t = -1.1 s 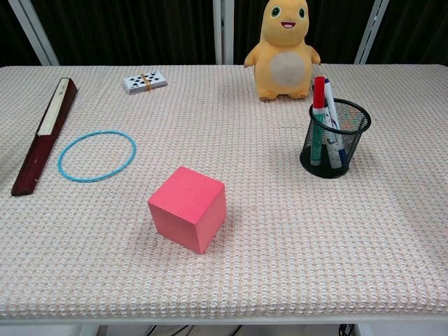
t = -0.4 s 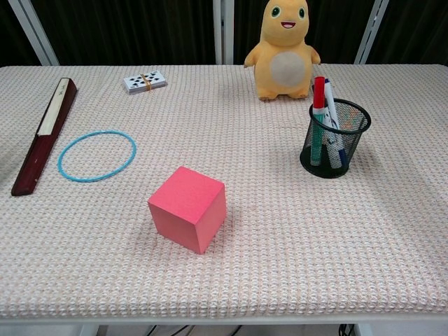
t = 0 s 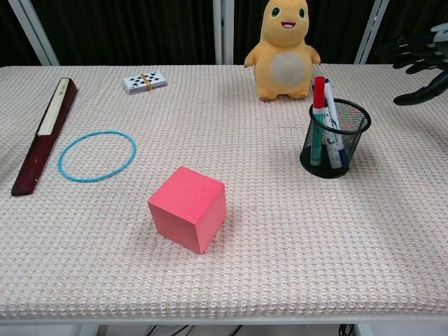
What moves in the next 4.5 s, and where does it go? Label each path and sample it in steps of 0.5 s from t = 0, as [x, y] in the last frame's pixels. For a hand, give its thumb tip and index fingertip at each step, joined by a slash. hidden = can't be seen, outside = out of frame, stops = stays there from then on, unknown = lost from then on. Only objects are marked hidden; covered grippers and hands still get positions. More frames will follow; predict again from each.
white marker with blue cap: [336, 124] [336, 124] [336, 124] [336, 124] [335, 124] [335, 124] [331, 114] [354, 57] [390, 69] [364, 116]
white marker with black cap: [327, 127] [327, 127] [327, 127] [327, 127] [326, 128] [326, 128] [326, 127] [330, 125] [336, 124] [337, 124]
black five-fingered robot hand: [395, 101]/[377, 55] [360, 96]/[339, 75] [340, 86]/[323, 78] [335, 89]/[325, 78] [331, 92]/[321, 81] [329, 94]/[318, 81] [328, 86]/[319, 73] [365, 26]/[355, 14] [403, 71]/[395, 58] [381, 78]/[371, 43]

